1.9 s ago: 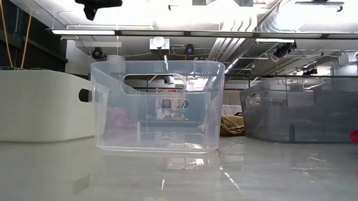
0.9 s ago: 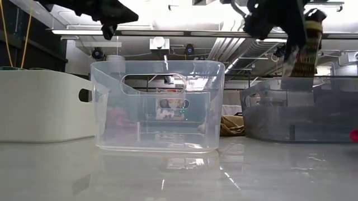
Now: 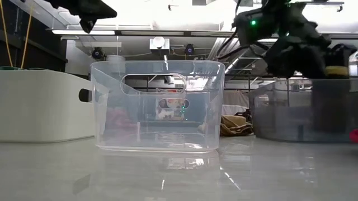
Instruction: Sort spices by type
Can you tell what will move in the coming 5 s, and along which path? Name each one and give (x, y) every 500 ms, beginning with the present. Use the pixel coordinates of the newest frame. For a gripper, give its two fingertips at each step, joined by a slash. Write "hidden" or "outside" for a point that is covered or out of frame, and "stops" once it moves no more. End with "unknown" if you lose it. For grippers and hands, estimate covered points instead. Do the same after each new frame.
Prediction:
robot's left gripper: (117, 15)/(117, 15) (120, 22)/(120, 22) (119, 24)/(119, 24) (116, 29)/(116, 29) (117, 30)/(117, 30) (117, 31)/(117, 31) (117, 31)/(117, 31) (117, 31)/(117, 31) (115, 34)/(115, 34) (115, 34)/(115, 34) (143, 36)/(143, 36)
robot's right gripper: (328, 93)/(347, 92) (326, 100)/(353, 98) (337, 61)/outside (326, 57)/(330, 58) (324, 75)/(324, 75) (331, 81)/(331, 81) (326, 66)/(326, 66) (331, 81)/(331, 81) (309, 53)/(309, 53) (272, 66)/(273, 66) (261, 80)/(277, 80)

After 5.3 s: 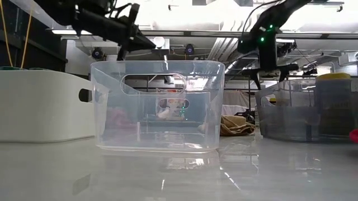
dark spice jar with yellow lid: (335, 104) (335, 104) (335, 104) (335, 104) (335, 104) (335, 104) (335, 104) (340, 104) (346, 104) stops
dark spice jar with yellow lid: (272, 115) (272, 115) (272, 115) (273, 114) (270, 89) (266, 48) (291, 52) (291, 93) (298, 101) (301, 99) (302, 95)
robot's left gripper: (156, 47)/(156, 47) (166, 55)/(166, 55) (162, 60)/(162, 60) (161, 63)/(161, 63) (154, 67)/(154, 67) (149, 77)/(149, 77) stops
robot's right gripper: (261, 92)/(279, 91) (269, 99)/(286, 97) (267, 110)/(284, 107) (273, 109)/(287, 106) (263, 82)/(275, 79) (257, 41)/(269, 49) (281, 43)/(281, 56) (301, 86)/(295, 91) (292, 99)/(286, 101) (311, 100)/(304, 101) (312, 85)/(304, 89)

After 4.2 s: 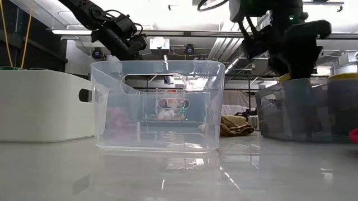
dark spice jar with yellow lid: (300, 102) (301, 97) (302, 93) (304, 94) (305, 100) (305, 103) (305, 103) (305, 103) (307, 103) (309, 103) (312, 103)
robot's right gripper: (297, 101)/(290, 102) (306, 91)/(301, 93) (300, 88)/(293, 90) (308, 87)/(296, 89) (313, 85)/(300, 89) (312, 71)/(296, 77) (248, 33)/(247, 49) (269, 77)/(269, 78) (275, 100)/(275, 100) (294, 99)/(294, 99) (245, 73)/(245, 73)

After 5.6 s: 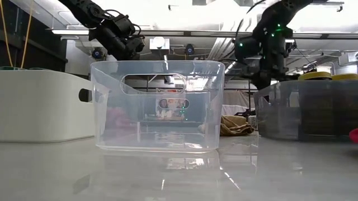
bagel seasoning jar with white lid: (255, 121) (256, 120) (257, 120) (238, 66) (232, 26) (209, 21) (191, 8) (186, 9) (169, 13) hidden hidden
robot's left gripper: (146, 77)/(146, 77) (147, 75)/(147, 75) (161, 61)/(161, 61) (174, 35)/(173, 33) (191, 9)/(191, 3) (188, 6)/outside (187, 10)/outside (181, 15)/(179, 5) (166, 19)/(165, 14) outside outside
robot's right gripper: (265, 107)/(280, 109) (257, 119)/(279, 120) (258, 133)/(277, 132) (244, 85)/(250, 87) (250, 31)/(248, 40) (222, 34)/(221, 41) (204, 23)/(203, 30) (198, 23)/(197, 29) (208, 26)/(209, 33) outside/(197, 8) outside

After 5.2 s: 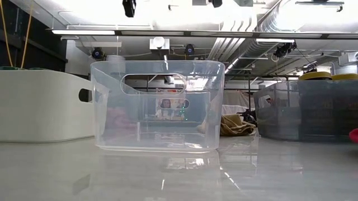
bagel seasoning jar with white lid: hidden hidden hidden (189, 58) (190, 69) (192, 88) (194, 106) stops
robot's left gripper: outside outside (144, 13)/outside (122, 29)/(126, 4) (124, 35)/(128, 12) (124, 34)/(128, 12) (124, 34)/(127, 12) (85, 8)/outside outside outside outside
robot's right gripper: outside outside outside (181, 14)/(185, 29) (193, 82)/(193, 84) (195, 89)/(197, 91) (194, 82)/(196, 87) (197, 44)/(196, 47) (221, 31)/(226, 36) (242, 53)/(248, 56) (242, 55)/(247, 58)

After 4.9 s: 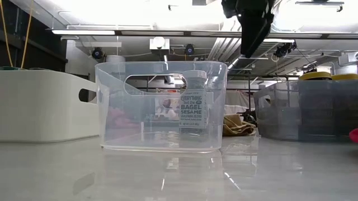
bagel seasoning jar with white lid: hidden hidden hidden (41, 18) (144, 50) (151, 82) (156, 101) (159, 104) stops
clear plastic bin: (161, 107) (161, 107) (161, 107) (161, 107) (161, 107) (157, 106) (152, 106) stops
robot's left gripper: outside outside outside (66, 16)/(50, 1) (149, 63)/(141, 59) (154, 88)/(147, 87) (162, 89)/(151, 89) (133, 57)/(122, 50) outside outside outside
robot's right gripper: (242, 55)/(247, 58) (242, 55)/(247, 58) (242, 55)/(247, 58) (237, 39)/(243, 47) (264, 25)/(271, 36) (268, 21)/(277, 33) (266, 22)/(275, 33) (254, 24)/(263, 33) (229, 28)/(238, 36) stops

